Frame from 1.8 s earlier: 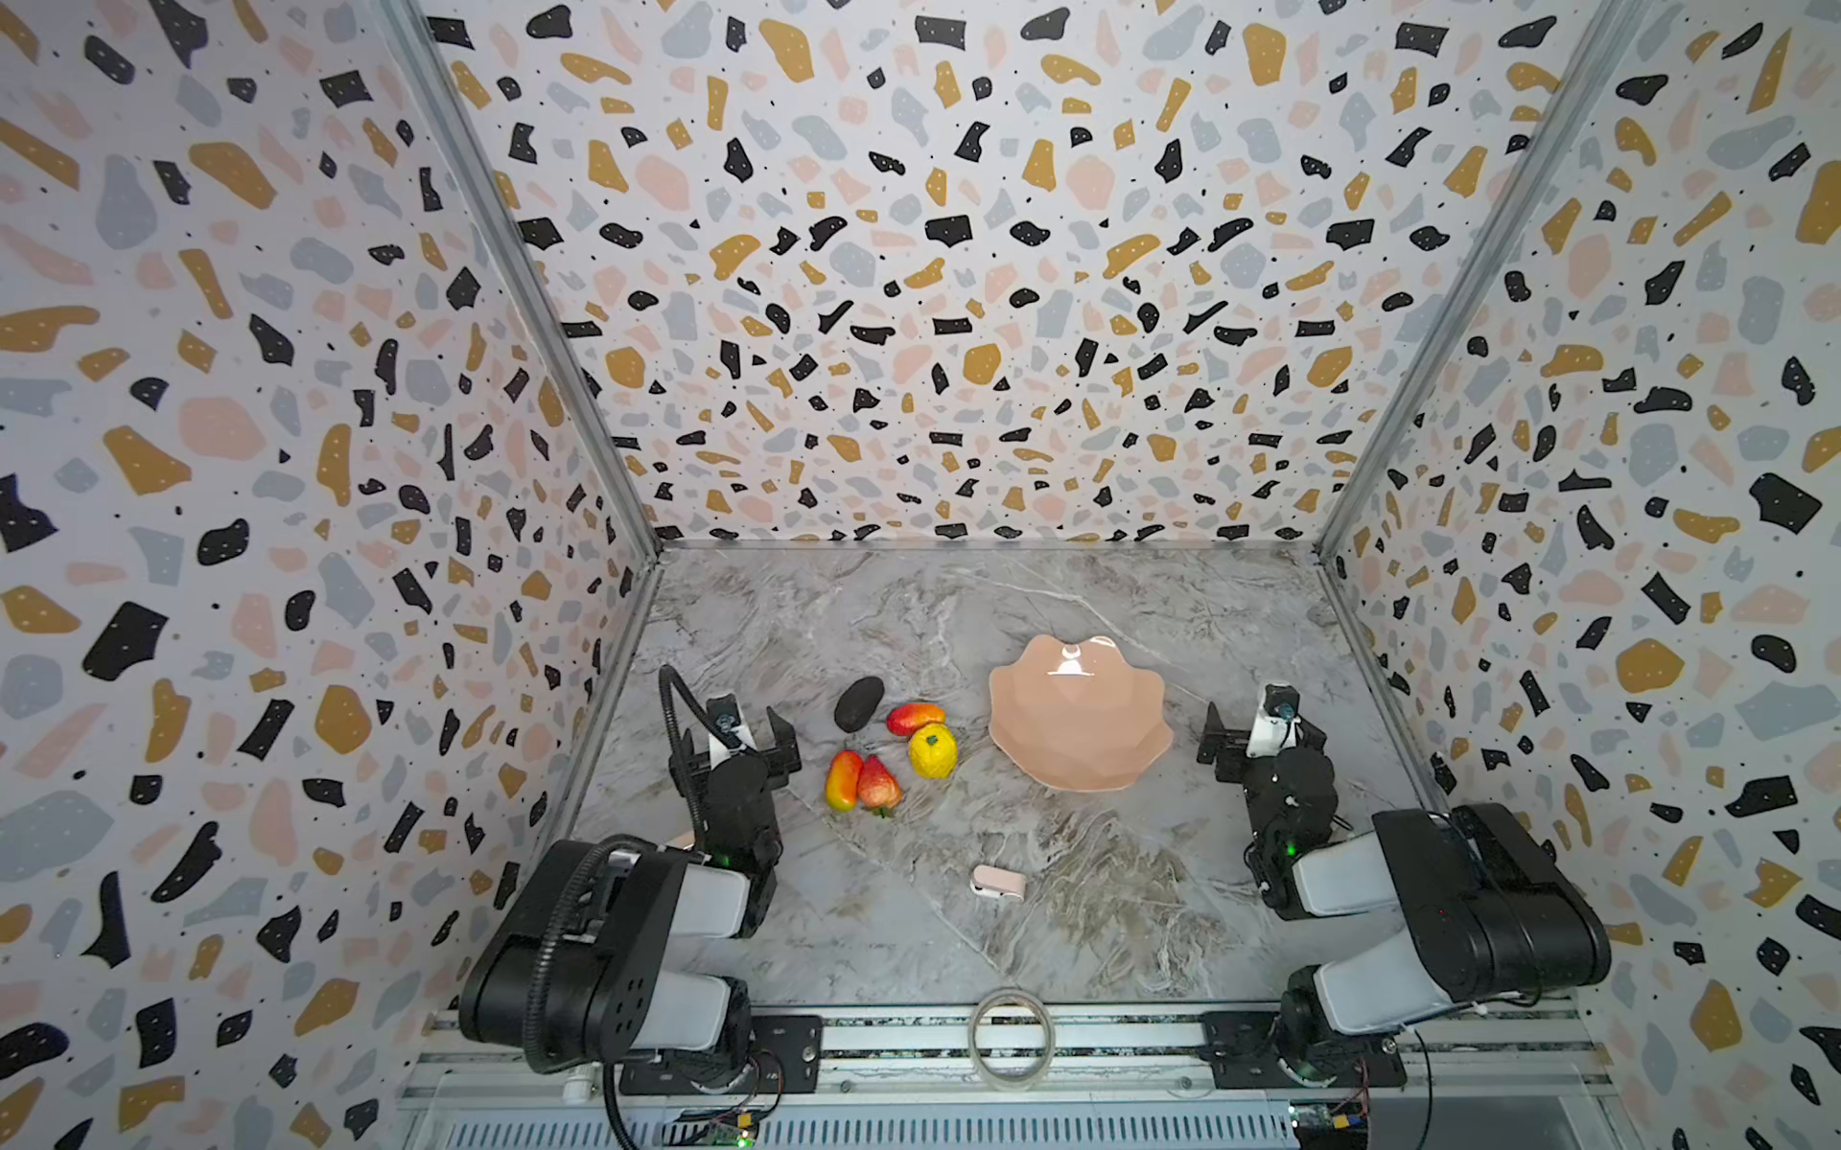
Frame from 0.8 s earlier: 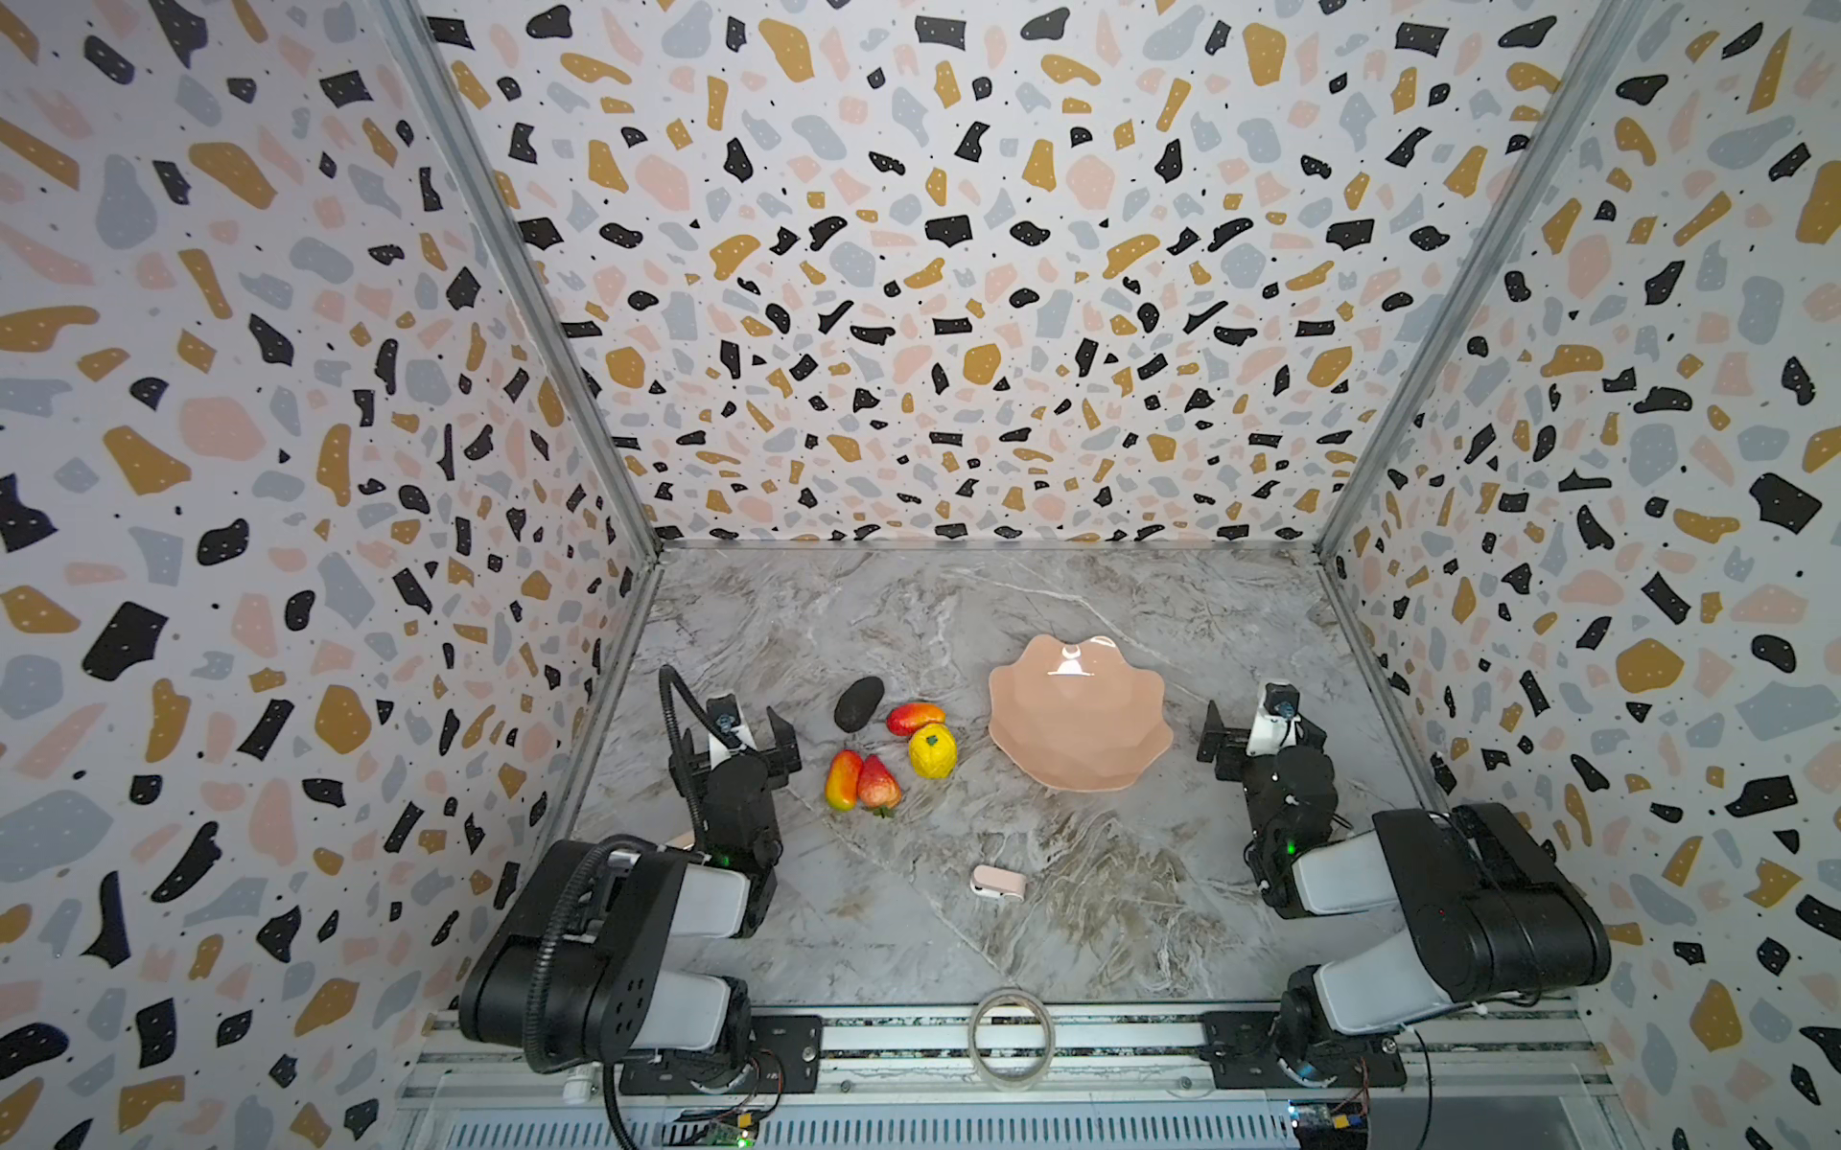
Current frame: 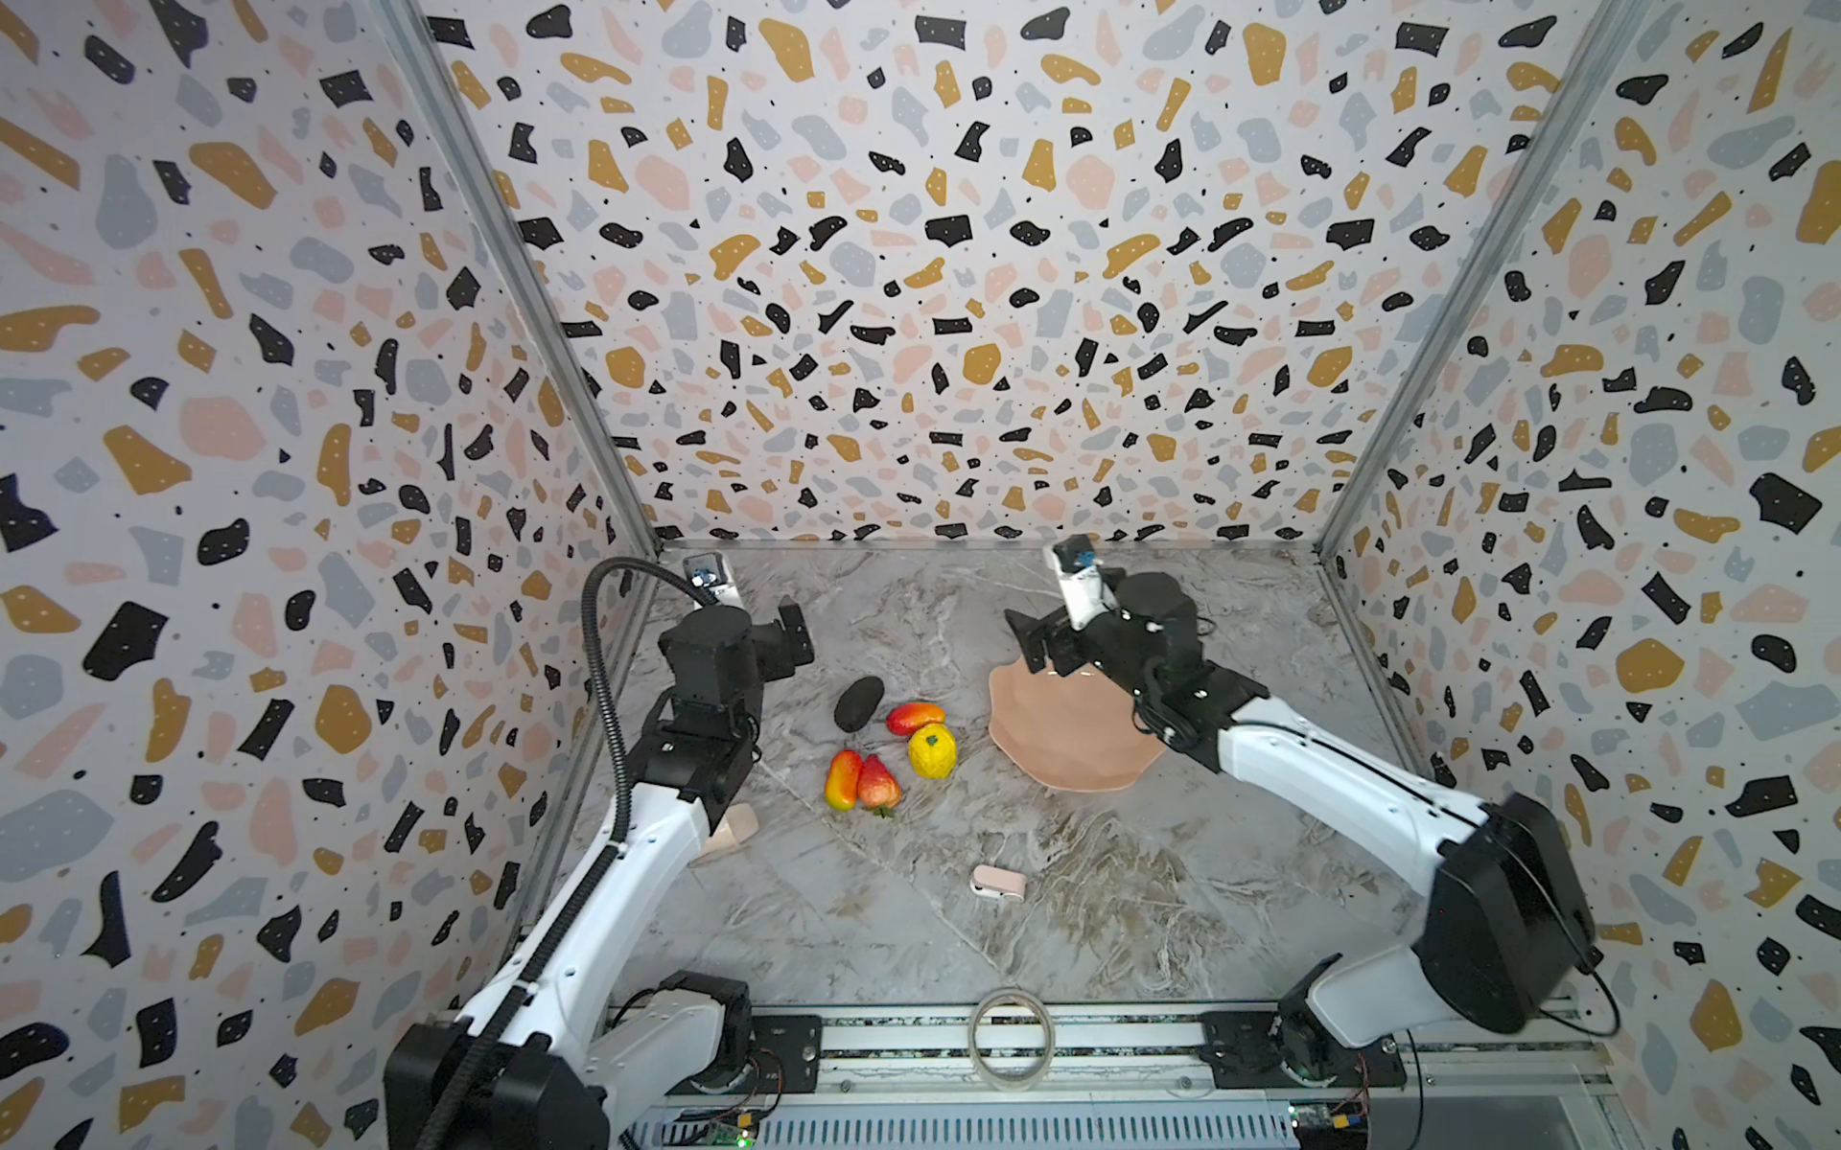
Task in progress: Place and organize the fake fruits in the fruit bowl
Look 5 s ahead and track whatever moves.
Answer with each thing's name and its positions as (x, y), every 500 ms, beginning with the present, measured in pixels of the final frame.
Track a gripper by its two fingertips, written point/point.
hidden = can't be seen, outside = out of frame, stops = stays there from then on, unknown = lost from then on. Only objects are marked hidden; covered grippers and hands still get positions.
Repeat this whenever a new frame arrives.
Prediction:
yellow fruit: (932, 750) (932, 750) (932, 750) (930, 726) (988, 714) (1073, 719) hidden hidden (1076, 722) stops
red-orange mango: (915, 716) (915, 716) (915, 716) (915, 716) (915, 716) (915, 716) (915, 716) (915, 716) (915, 716) (913, 716) (971, 669)
left gripper: (708, 615)/(791, 604) (761, 640)/(818, 643) (782, 650)/(828, 658) stops
right gripper: (1007, 612)/(1079, 595) (929, 703)/(974, 673) (906, 747)/(937, 718) (915, 729)/(942, 703) (975, 712)/(1006, 691) (1057, 711)/(1098, 695) (1036, 717)/(1096, 690) (974, 726)/(1011, 691) (913, 735)/(926, 693) (909, 734)/(920, 699) (964, 686)/(985, 655)

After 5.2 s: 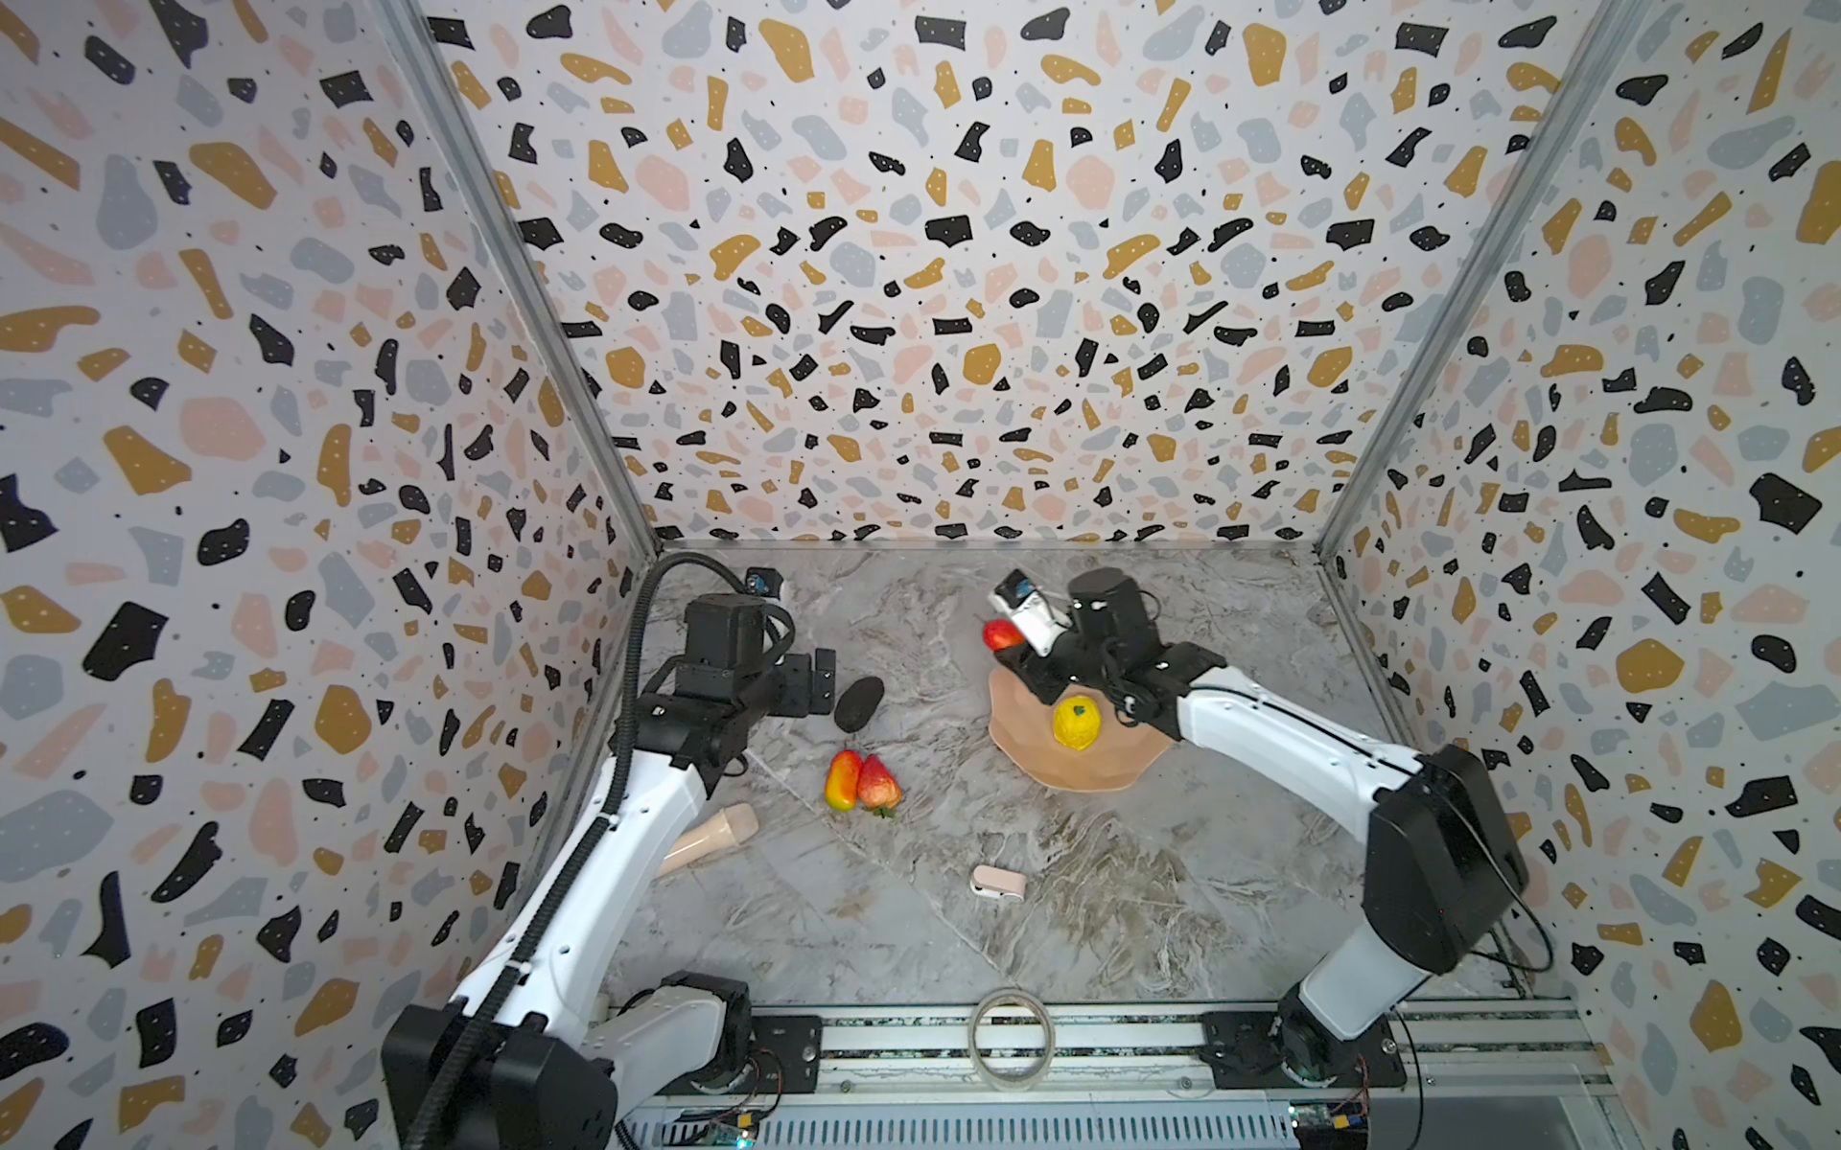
red-orange mango: (1010, 638) (1110, 687) (1113, 690) (1110, 694) (1102, 704) hidden (1099, 710) (1099, 710) hidden hidden hidden
red strawberry: (877, 785) (877, 785) (877, 785) (877, 785) (877, 785) (877, 785) (877, 784) (885, 774) (951, 718) (1080, 717) (1104, 739)
right gripper: (1001, 655)/(1027, 624) (1096, 699)/(1131, 678) (1099, 701)/(1133, 681) (1096, 702)/(1136, 681) (1073, 702)/(1125, 678) (947, 707)/(998, 672) (861, 812)/(884, 762) (873, 791)/(894, 756) (939, 735)/(966, 701) (1062, 731)/(1097, 702) (1086, 754)/(1118, 725)

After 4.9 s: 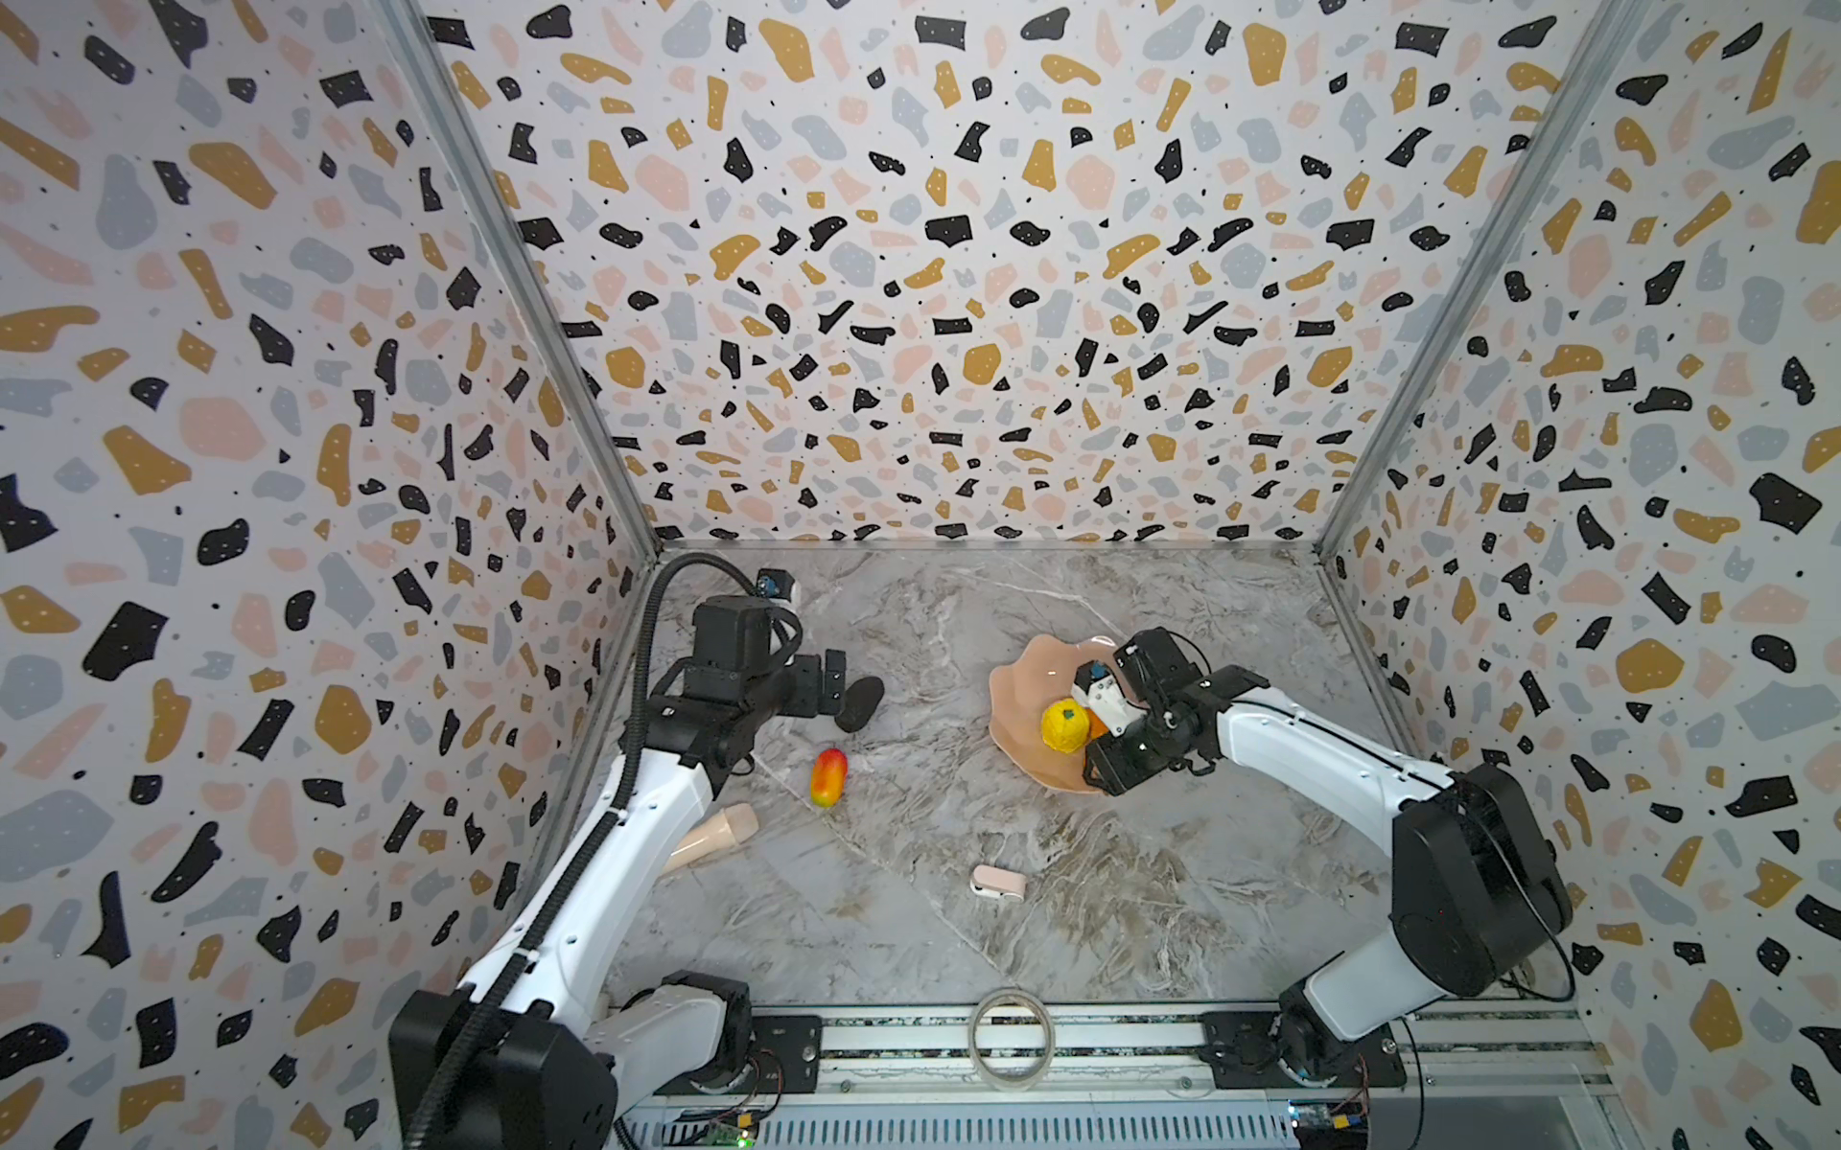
red-yellow mango: (828, 776) (828, 776) (828, 776) (828, 776) (828, 776) (827, 776) (822, 772) (831, 775) (912, 750) (1015, 690) (1036, 692)
right gripper: (1087, 753)/(1119, 724) (1081, 755)/(1112, 727) (1067, 752)/(1105, 716) (1019, 743)/(1060, 699) (894, 769)/(922, 722) (823, 783)/(843, 744) (814, 781)/(836, 749) (824, 788)/(845, 757) (906, 764)/(930, 734) (1004, 705)/(1035, 681) (1024, 707)/(1056, 681)

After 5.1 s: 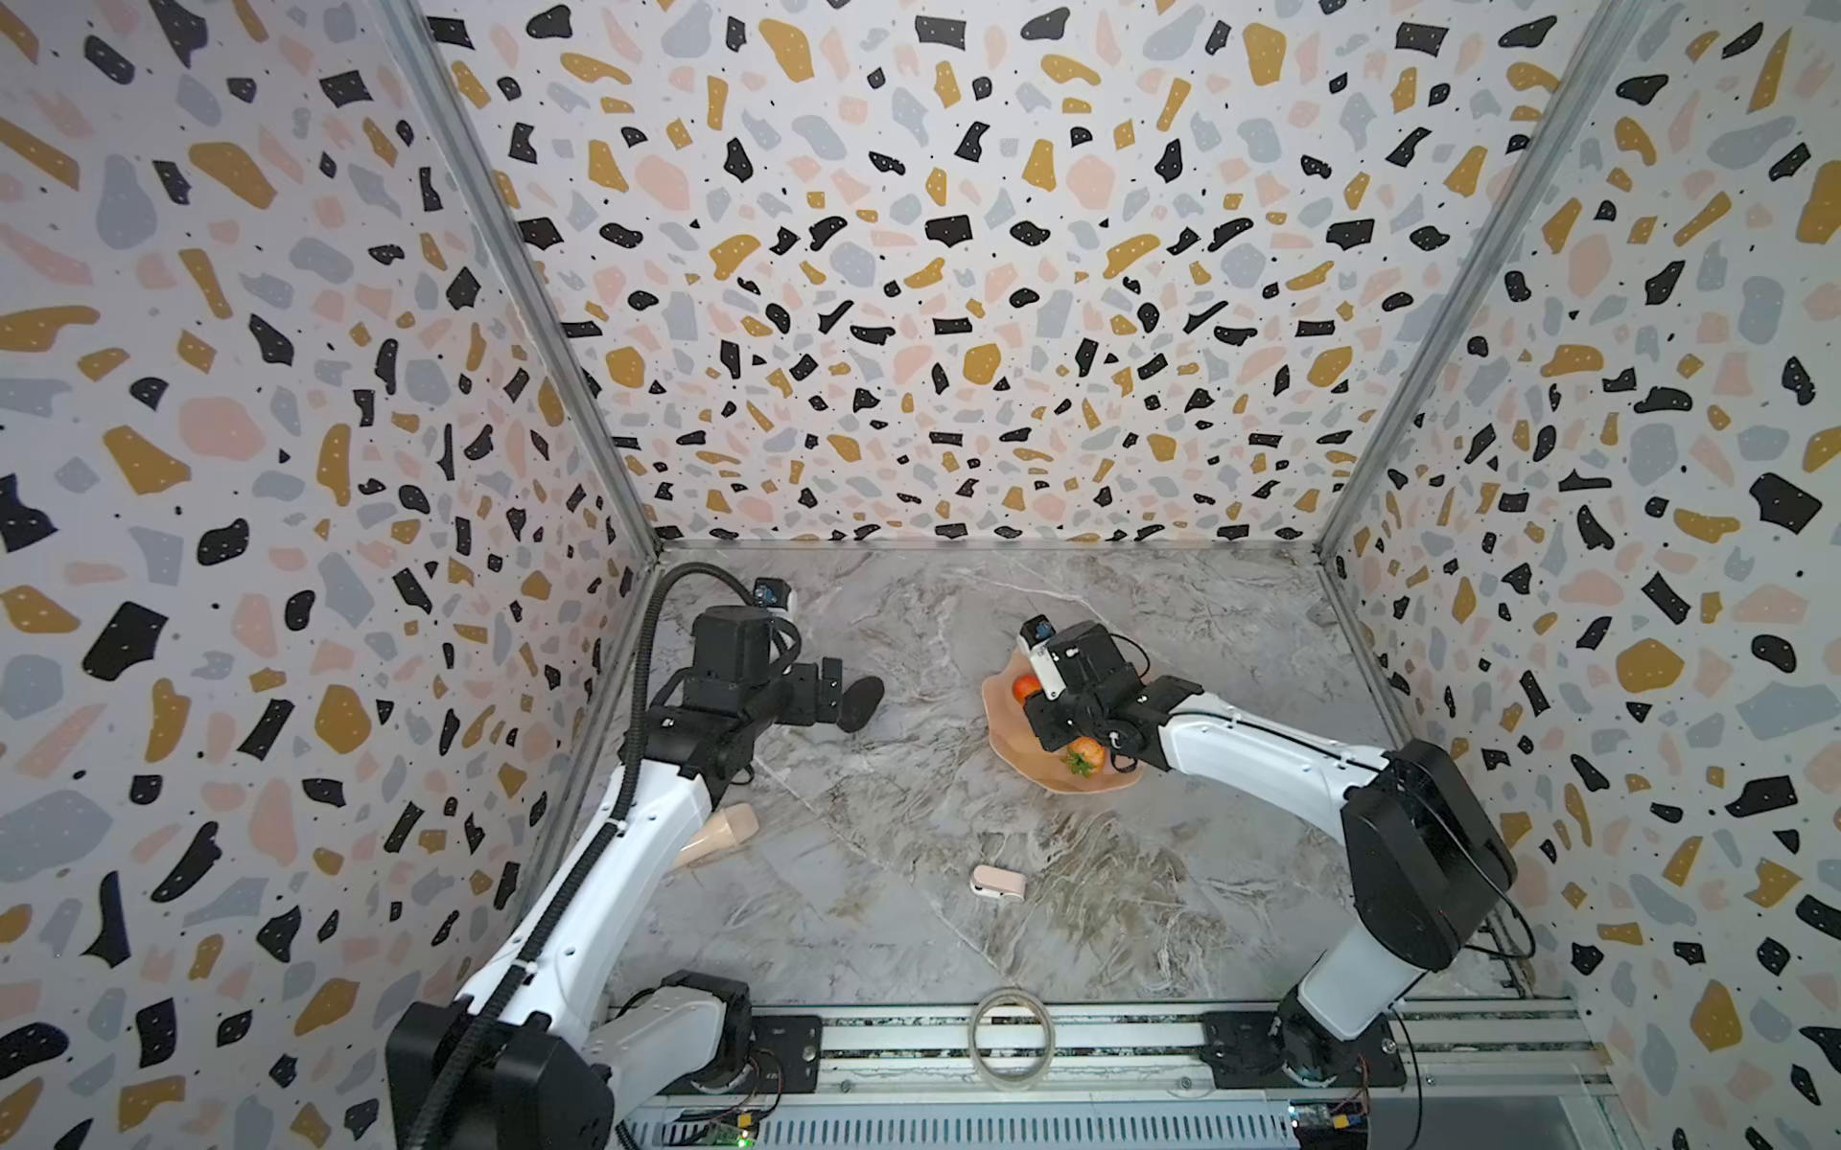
red-yellow mango: (1036, 696) (1030, 730) (1030, 738) stops
dark avocado: (857, 701) (857, 701) (857, 701) (857, 701) (857, 701) (857, 701) (866, 707) (888, 706) (985, 654) (1026, 673) (1033, 686)
right gripper: (1024, 710)/(1056, 684) (1021, 742)/(1050, 713) (1024, 747)/(1050, 716) (974, 713)/(1020, 681) (897, 717)/(933, 678) (847, 709)/(873, 671) (844, 719)/(873, 684) (859, 719)/(892, 688) (957, 655)/(996, 634) (997, 670)/(1038, 652) (1004, 679)/(1047, 663)

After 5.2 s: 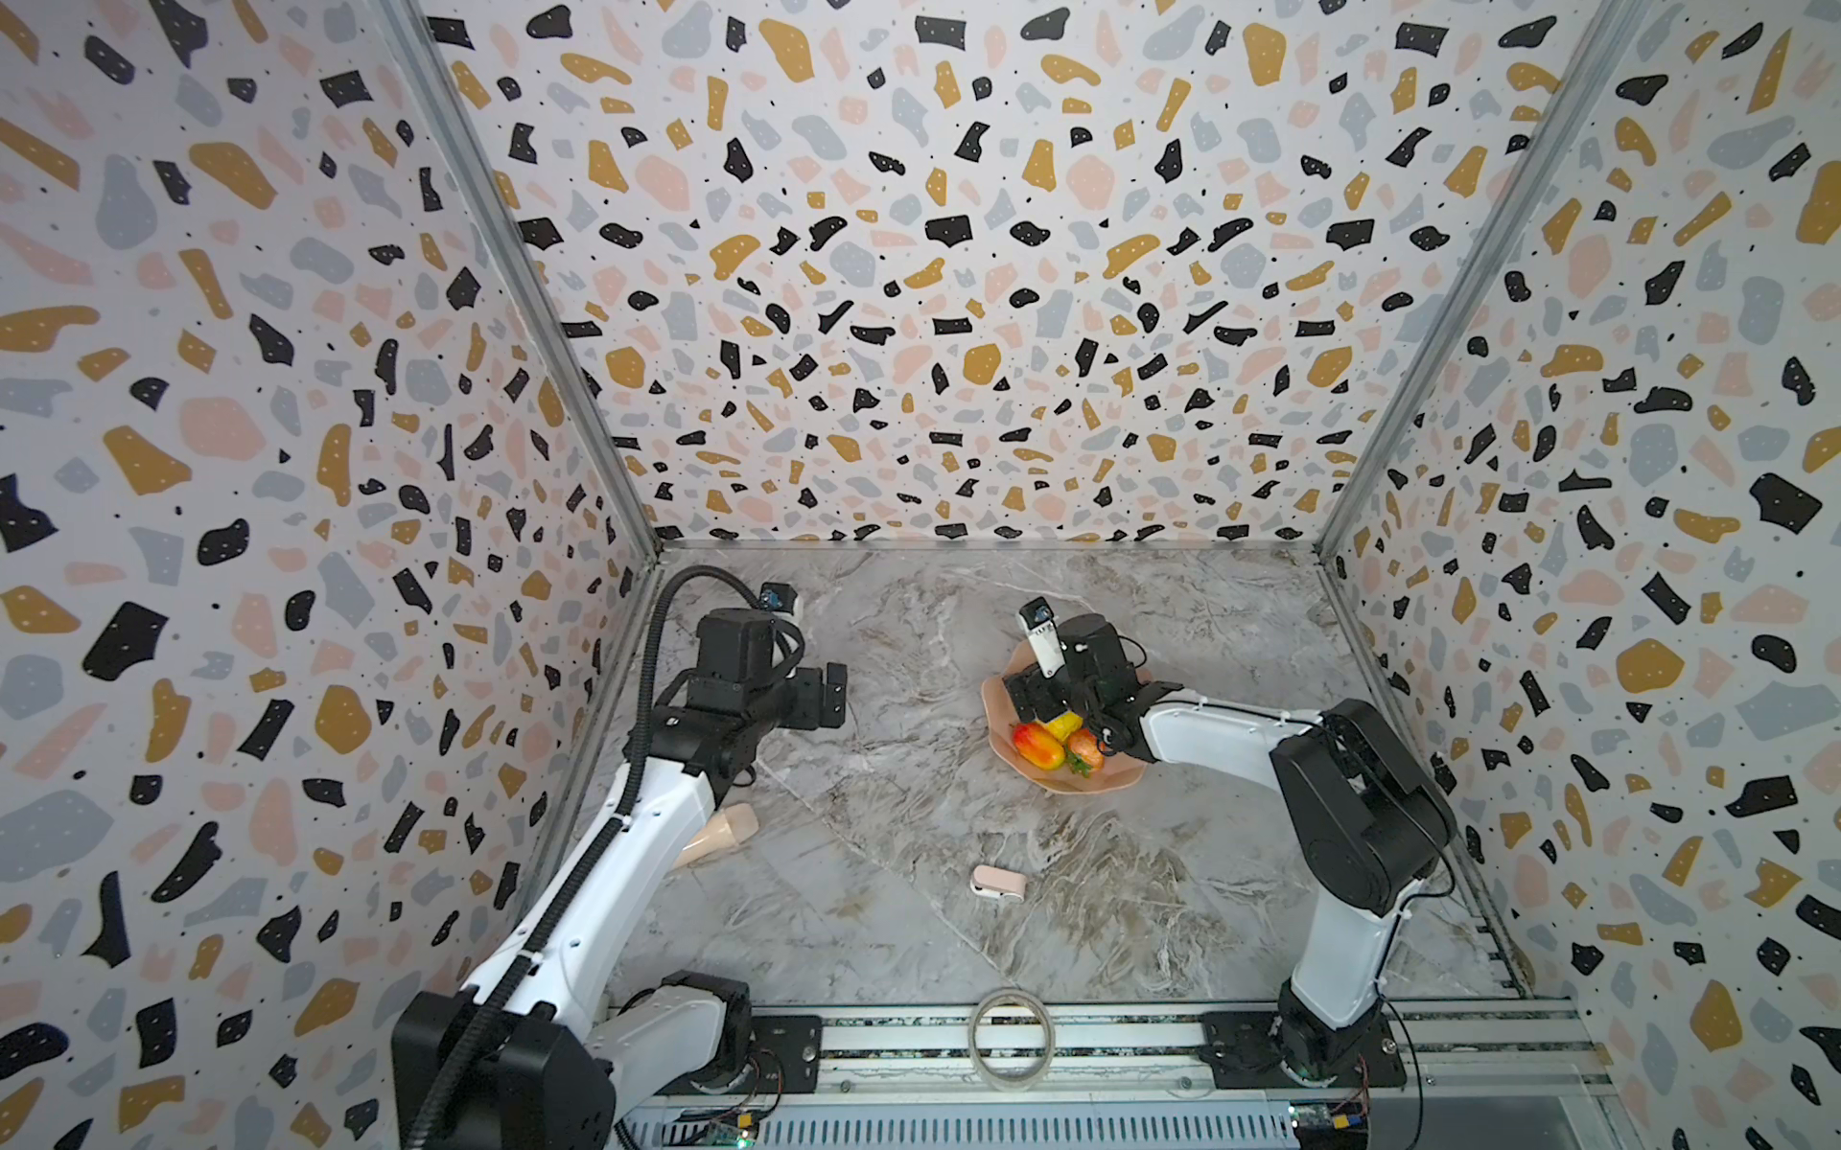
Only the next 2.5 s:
red strawberry: (1085, 750) (1100, 750) (1117, 745) stops
left gripper: (794, 658)/(840, 670) (794, 658)/(840, 670) (761, 662)/(826, 666) (720, 684)/(801, 676) (687, 716)/(774, 696) (685, 730)/(771, 710)
right gripper: (1007, 681)/(1050, 667) (1008, 673)/(1062, 657) (1122, 657)/(1200, 655) (1202, 669)/(1293, 681) (1211, 701)/(1306, 719) (1208, 699)/(1303, 713)

